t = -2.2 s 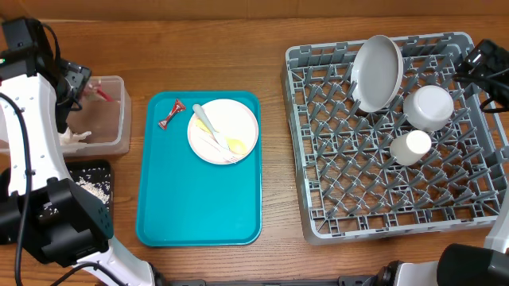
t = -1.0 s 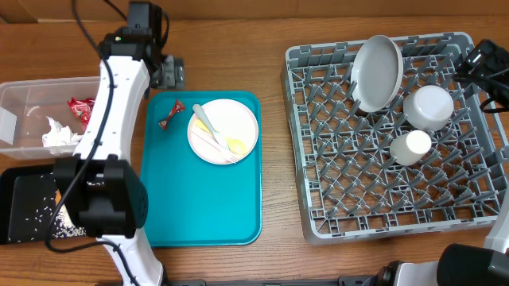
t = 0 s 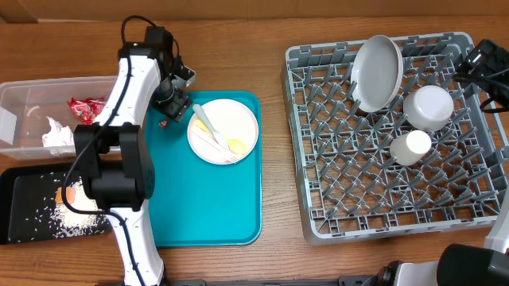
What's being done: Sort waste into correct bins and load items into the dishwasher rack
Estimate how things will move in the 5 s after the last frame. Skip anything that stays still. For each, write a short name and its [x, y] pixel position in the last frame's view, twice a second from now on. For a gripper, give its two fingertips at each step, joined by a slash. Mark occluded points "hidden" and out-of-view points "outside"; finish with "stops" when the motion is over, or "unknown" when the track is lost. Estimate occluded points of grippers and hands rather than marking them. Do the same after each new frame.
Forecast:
small red candy wrapper: [171, 114] [171, 114] [170, 114] [167, 102] [155, 64] [124, 91] [105, 107] stops
crumpled white napkin: [62, 137] [62, 137] [62, 137] [62, 137] [61, 137] [56, 135] [52, 133] hidden [50, 133] stops
robot's left gripper: [156, 104]/[180, 117] [154, 111]/[177, 122] [164, 114]/[168, 116] [165, 110]/[165, 110] [145, 42]/[145, 42] [47, 80]/[57, 70] [52, 101]/[77, 67] [148, 92]/[183, 72] [199, 130]/[229, 110] [205, 130]/[228, 109] [200, 127]/[226, 109]

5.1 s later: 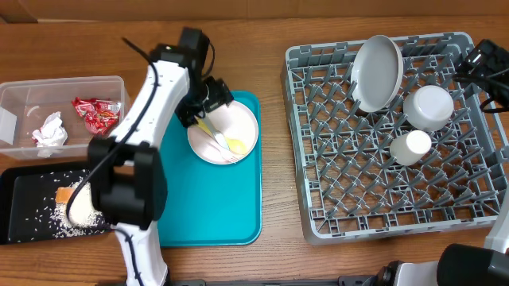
grey plastic fork: [212, 130] [212, 130] [212, 130] [212, 130] [212, 130] [212, 130] [211, 130] [211, 130] [212, 133] [254, 110] [299, 85]
robot's left gripper: [198, 121]/[226, 104] [103, 108]/[135, 76] [67, 123]/[94, 86] stops
robot's right gripper: [469, 63]/outside [469, 62]/outside [435, 46]/[468, 71] [253, 79]/[289, 68] [204, 116]/[232, 102] [193, 136]/[214, 124] [197, 136]/[214, 126] [203, 133]/[210, 128] [206, 126]/[209, 124] [225, 98]/[226, 98] [304, 68]/[304, 68]

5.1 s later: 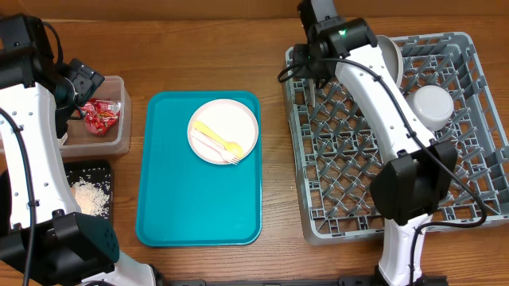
grey plastic fork: [311, 78] [307, 87] [297, 90] stops
pink plastic fork: [216, 147] [216, 147] [216, 147] [216, 147] [216, 147] [217, 148] [240, 123] [278, 81] [303, 83] [305, 100] [306, 106]
robot's right gripper: [310, 69]/[311, 69] [291, 76]/[325, 76] [247, 92]/[277, 85] [210, 139]/[229, 127] [210, 155]/[225, 145] [217, 154]/[222, 151] [223, 139]/[224, 138] [279, 87]/[279, 87] [303, 89]/[304, 89] [282, 93]/[316, 94] [228, 119]/[254, 109]

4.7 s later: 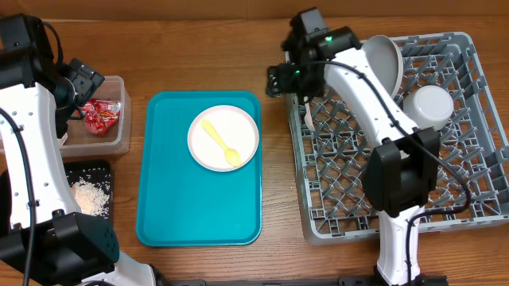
yellow plastic spoon: [222, 144] [222, 144] [221, 143] [220, 142] [219, 141] hidden hidden hidden [307, 79] [303, 92] [301, 96]
robot's right gripper: [266, 94]/[297, 92] [222, 137]/[245, 125] [223, 155]/[247, 143] [223, 159]/[240, 151] [225, 163]/[233, 159] [232, 163]/[233, 163] [266, 121]/[267, 121] [314, 94]/[315, 94] [306, 104]/[307, 104] [284, 112]/[318, 110] [243, 116]/[280, 118]

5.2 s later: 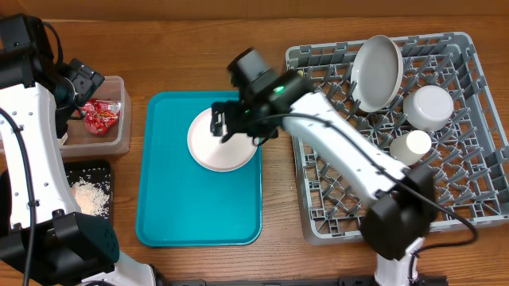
pink plate: [223, 138] [223, 138] [223, 138] [213, 147] [227, 138] [292, 127] [375, 127] [408, 129] [414, 130] [412, 138] [409, 144]
robot's right gripper: [214, 130]/[252, 131] [224, 145]/[259, 157] [215, 160]/[249, 173] [229, 165]/[240, 169] [260, 152]/[260, 152] [342, 112]/[342, 112] [427, 140]/[427, 140] [455, 151]/[455, 151] [451, 158]/[451, 158] [448, 160]/[448, 160] [447, 164]/[447, 165]

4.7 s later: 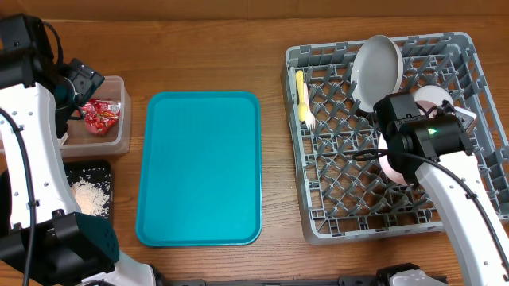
pink plate: [411, 143] [408, 145] [402, 164] [398, 165] [397, 160] [392, 136] [400, 121] [392, 144] [387, 157] stops
robot's right gripper: [448, 162]/[449, 162] [446, 164]/[446, 165] [439, 160]/[454, 167] [454, 164]/[460, 168] [423, 190]/[431, 195] [406, 165]/[410, 168] [417, 146]/[428, 154] [429, 148]/[442, 157] [381, 154]/[382, 155] [369, 145]/[401, 164] [415, 154]/[443, 174]

